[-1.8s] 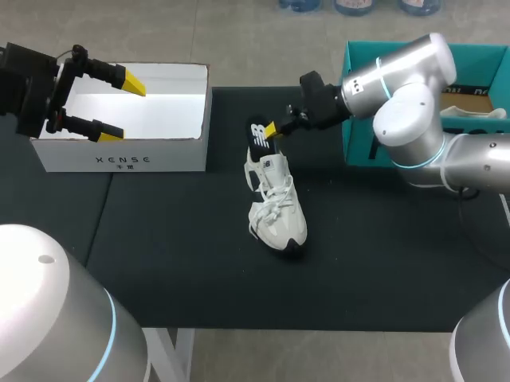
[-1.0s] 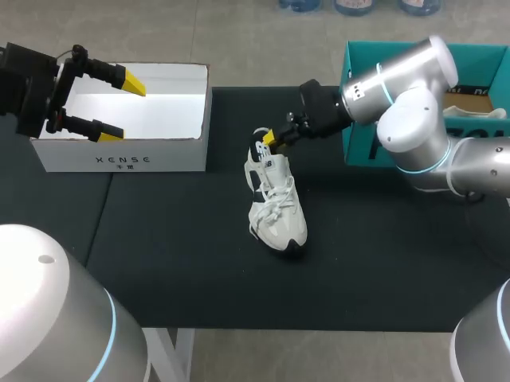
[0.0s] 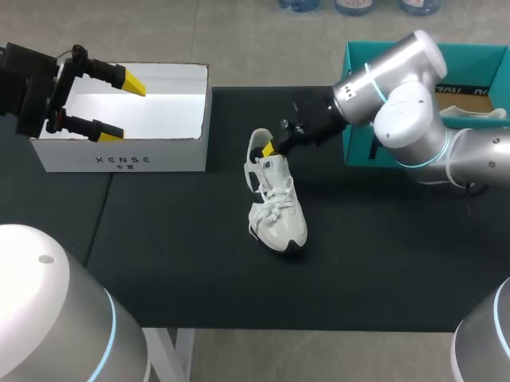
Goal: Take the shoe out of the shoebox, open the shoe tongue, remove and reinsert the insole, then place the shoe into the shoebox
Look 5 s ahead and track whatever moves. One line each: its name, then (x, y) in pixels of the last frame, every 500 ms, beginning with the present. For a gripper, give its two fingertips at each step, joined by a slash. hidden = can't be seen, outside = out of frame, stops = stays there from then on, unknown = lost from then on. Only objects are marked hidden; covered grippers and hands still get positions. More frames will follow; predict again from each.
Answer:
robot's right gripper: (264, 157)/(265, 157) (255, 141)/(269, 145) (254, 137)/(276, 143) (262, 132)/(277, 136) (274, 128)/(274, 128) (279, 132)/(279, 132) (272, 134)/(273, 134) (272, 149)/(273, 149) (273, 155)/(273, 154) (266, 172)/(266, 172) (270, 153)/(270, 153)

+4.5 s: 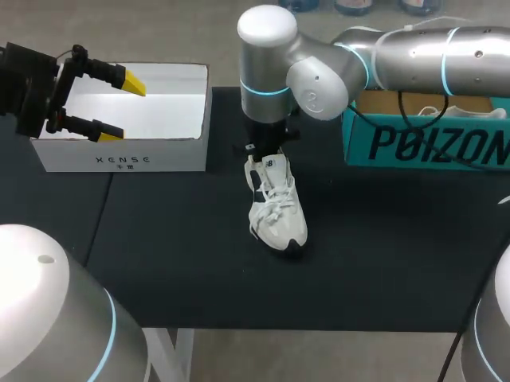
robot's right gripper: (266, 172)/(266, 172) (270, 153)/(270, 153) (274, 171)/(274, 171) (265, 166)/(265, 166) (271, 160)/(272, 160) (268, 164)/(268, 164) (266, 152)/(267, 152) (268, 158)/(268, 158) (262, 166)/(276, 165) (249, 166)/(285, 162) (248, 168)/(285, 163)

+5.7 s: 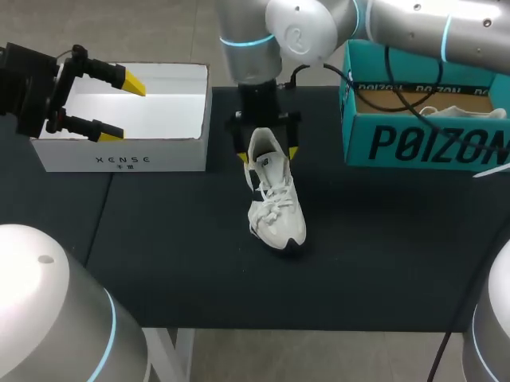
white sneaker: (274, 192) (274, 192) (274, 192) (274, 192) (274, 192) (274, 192) (274, 192) (274, 192) (274, 192) (274, 192) (268, 172)
robot's right gripper: (248, 162)/(287, 158) (267, 169)/(280, 169) (272, 170)/(272, 170) (264, 152)/(265, 152) (267, 150)/(267, 150) (269, 148)/(269, 148) (269, 139)/(270, 138) (265, 135)/(267, 115) (265, 143)/(265, 115) (262, 145)/(260, 120) (266, 147)/(266, 134)

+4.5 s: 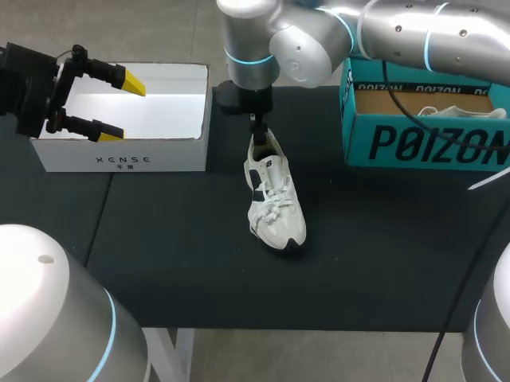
white sneaker: (274, 192) (268, 172) (262, 152) (257, 132) (267, 109) (277, 87) (293, 64) (325, 44) (338, 37) (364, 23) (400, 17)
robot's right gripper: (262, 145)/(260, 120) (266, 147)/(266, 134) (270, 128)/(271, 125) (287, 86)/(290, 82) (298, 73)/(301, 70) (309, 61)/(313, 58) (342, 28)/(347, 26) (390, 21)/(395, 20) (394, 21)/(399, 19) (429, 10)/(434, 9) (461, 6)/(467, 6)

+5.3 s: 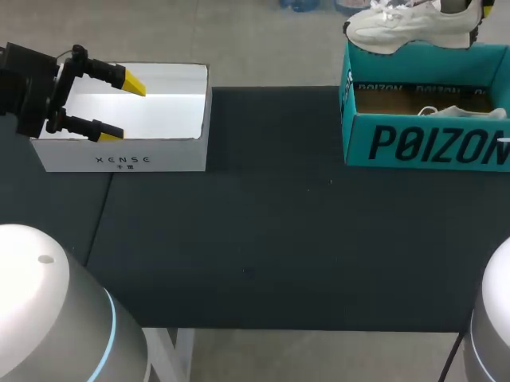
white sneaker: (414, 22) (425, 40) (429, 64) (429, 81) (424, 93) stops
robot's left gripper: (144, 94)/(125, 133) (144, 94)/(125, 133) (144, 94)/(125, 133) (144, 94)/(125, 133) (144, 94)/(125, 133) (144, 94)/(125, 133) (144, 94)/(125, 133) (144, 94)/(125, 133) (144, 94)/(125, 133) (159, 71)/(135, 115) (161, 59)/(141, 108)
robot's right gripper: (479, 18)/(484, 17) (489, 35)/(495, 35) (491, 58)/(496, 58) (488, 74)/(492, 74) (482, 87)/(487, 87) (479, 98)/(484, 98) (473, 93)/(494, 92) (465, 74)/(502, 74) (470, 70)/(508, 71) (470, 74)/(508, 77) (469, 86)/(508, 90)

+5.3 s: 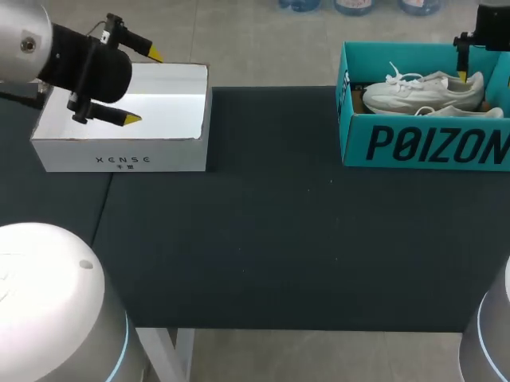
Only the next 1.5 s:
robot's left gripper: (155, 63)/(138, 114) (137, 53)/(135, 100) (131, 46)/(146, 82) (113, 57)/(143, 77)
robot's right gripper: (466, 83)/(506, 86) (469, 86)/outside (475, 96)/outside (484, 83)/outside

